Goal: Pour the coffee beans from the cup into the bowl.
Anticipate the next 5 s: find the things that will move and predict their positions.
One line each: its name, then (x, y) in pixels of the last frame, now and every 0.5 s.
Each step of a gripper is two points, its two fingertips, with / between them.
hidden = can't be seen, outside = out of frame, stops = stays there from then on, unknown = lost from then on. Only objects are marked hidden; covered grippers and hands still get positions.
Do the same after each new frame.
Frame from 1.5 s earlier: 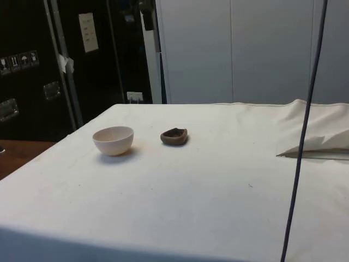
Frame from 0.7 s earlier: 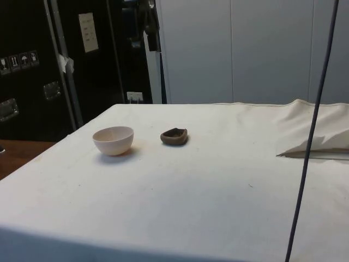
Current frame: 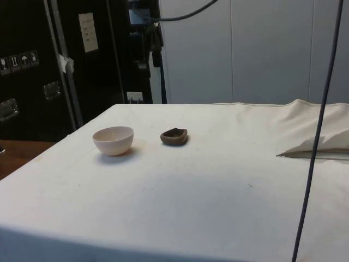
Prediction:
black two-finger gripper: (145, 76)/(158, 66) (150, 90)/(162, 79) (154, 103)/(167, 91) (159, 117)/(171, 104) (158, 124)/(171, 110) (158, 130)/(170, 115) (157, 137)/(170, 121) (158, 141)/(171, 124) (158, 144)/(171, 126) (161, 146)/(174, 130) (163, 147)/(176, 133)

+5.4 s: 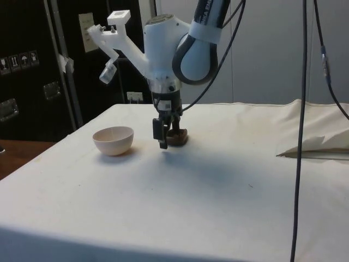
small brown cup: (174, 136) (174, 137) (172, 130) (169, 122) (160, 111) (145, 99) (129, 95) (116, 95) (111, 98) (105, 104) (101, 111)
black two-finger gripper: (164, 148)/(176, 135) (165, 147)/(174, 136) (164, 138)/(170, 131) (164, 129)/(166, 126) (154, 118)/(158, 114) (138, 107)/(142, 104) (121, 102)/(125, 99) (107, 101)/(112, 99) (101, 104)/(107, 102) (95, 108)/(101, 107) (90, 114)/(96, 112)

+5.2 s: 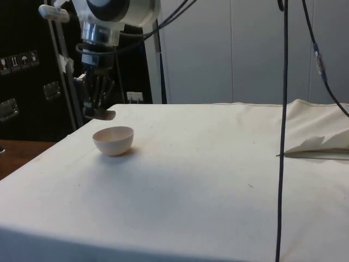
small brown cup: (99, 114) (99, 119) (100, 117) (100, 115) (98, 114) (99, 111) (97, 110) (98, 109) (98, 108) stops
black two-finger gripper: (88, 116)/(94, 115) (87, 119)/(93, 118) (89, 117)/(95, 116) (89, 114)/(95, 113) (88, 110)/(94, 110) (89, 107)/(95, 108) (87, 104)/(93, 105) (89, 102)/(95, 103) (90, 100)/(96, 101) (91, 98)/(96, 100) (92, 96)/(97, 98)

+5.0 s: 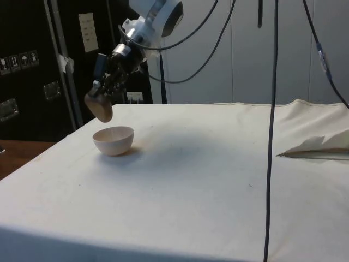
small brown cup: (99, 106) (99, 104) (98, 102) (97, 102) (97, 101) (98, 99) (99, 96) (101, 91) (102, 86) (103, 81) (104, 79)
black two-finger gripper: (92, 96)/(97, 98) (91, 92)/(97, 95) (90, 89)/(95, 93) (90, 88)/(95, 92) (90, 86)/(96, 90) (91, 84)/(97, 88) (93, 79)/(98, 83) (94, 74)/(100, 79) (97, 68)/(101, 73) (98, 63)/(103, 69) (99, 61)/(103, 66)

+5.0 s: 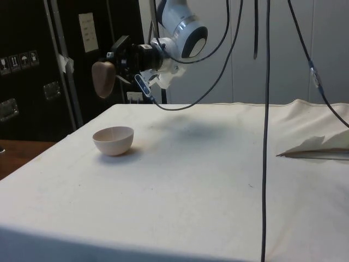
small brown cup: (104, 79) (103, 79) (102, 79) (100, 78) (100, 76) (102, 75) (104, 76) (109, 82) (118, 89) (128, 96) (135, 101)
black two-finger gripper: (99, 61)/(103, 66) (99, 61)/(103, 66) (97, 60)/(101, 66) (95, 59)/(100, 65) (95, 57)/(100, 63) (97, 57)/(101, 62) (100, 58)/(104, 63) (105, 65)/(109, 70) (115, 75)/(118, 79) (125, 84)/(128, 88) (134, 91)/(136, 94)

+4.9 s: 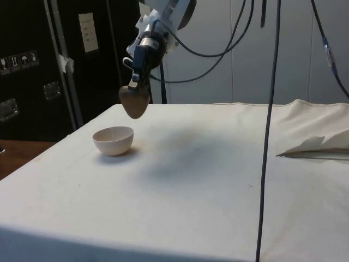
small brown cup: (134, 100) (140, 105) (146, 108) (149, 110) (152, 111) (153, 111) (155, 111) (157, 111) (160, 111) (164, 114) (166, 114)
black two-finger gripper: (133, 90)/(135, 93) (139, 95)/(141, 98) (146, 100)/(147, 102) (150, 103)/(150, 105) (151, 105)/(152, 107) (152, 107)/(153, 108) (154, 108)/(155, 109) (156, 109)/(157, 110) (158, 111)/(159, 111) (162, 114)/(163, 114) (164, 116)/(165, 114)

